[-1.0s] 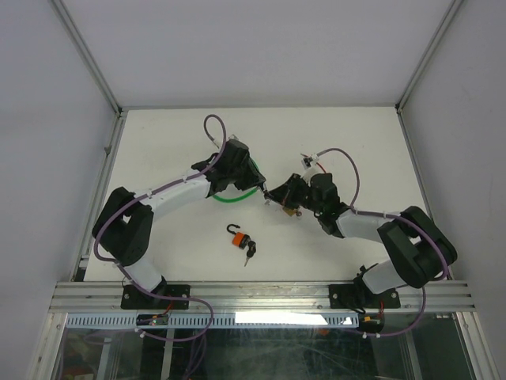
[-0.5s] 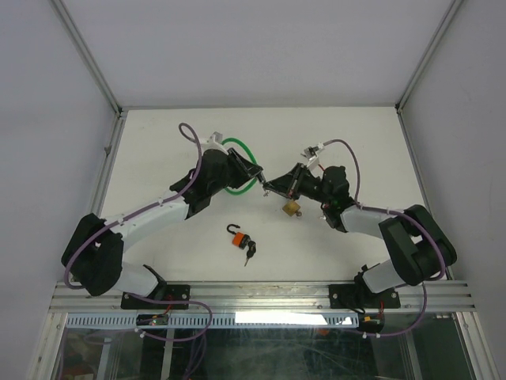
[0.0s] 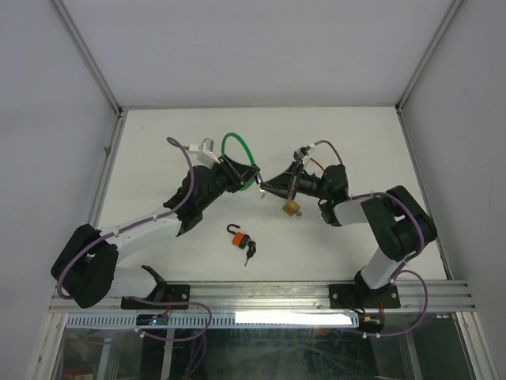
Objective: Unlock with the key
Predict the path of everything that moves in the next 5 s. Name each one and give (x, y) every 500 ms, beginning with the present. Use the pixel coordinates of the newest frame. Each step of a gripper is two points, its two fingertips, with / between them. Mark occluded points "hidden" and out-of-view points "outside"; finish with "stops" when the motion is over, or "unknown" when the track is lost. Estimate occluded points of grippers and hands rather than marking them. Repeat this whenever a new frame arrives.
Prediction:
green cable lock: (240, 164) (234, 173) (233, 176) (233, 176) (233, 175) (233, 175) (233, 176) (238, 174) (239, 178) (236, 189) (232, 199)
small silver keys: (263, 192) (262, 194) (257, 198) (256, 199) (257, 199) (258, 202) (257, 204) (256, 210) (259, 217) (265, 220) (271, 223)
robot's left gripper: (256, 171)/(259, 169) (251, 176)/(253, 174) (248, 180)/(250, 177) (248, 180)/(250, 177) (248, 181)/(251, 178) (235, 191)/(242, 177) (234, 211)/(239, 192) (243, 199)/(244, 194) (228, 200)/(229, 198) (196, 200)/(197, 199) (188, 224)/(195, 220)
robot's right gripper: (261, 184)/(261, 184) (265, 180)/(265, 184) (261, 179)/(269, 177) (249, 187)/(259, 185) (250, 187)/(251, 187) (250, 188)/(253, 188) (248, 191)/(251, 191) (248, 195)/(251, 194) (265, 183)/(268, 183) (264, 195)/(267, 196) (269, 210)/(272, 210)

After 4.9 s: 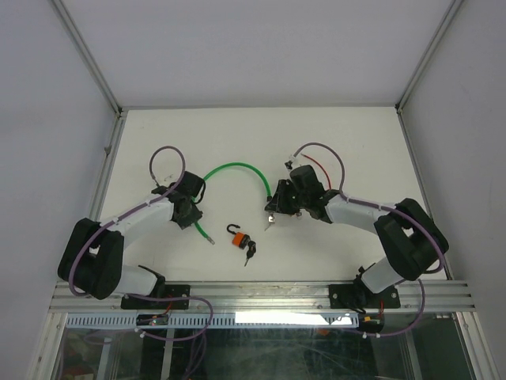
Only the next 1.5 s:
robot's left gripper: (189, 224)/(195, 220) (177, 227)/(194, 215) (157, 203)/(180, 183) (124, 192)/(148, 176)
robot's right gripper: (268, 208)/(271, 208) (267, 211)/(276, 212) (271, 195)/(291, 194) (316, 176)/(343, 176)

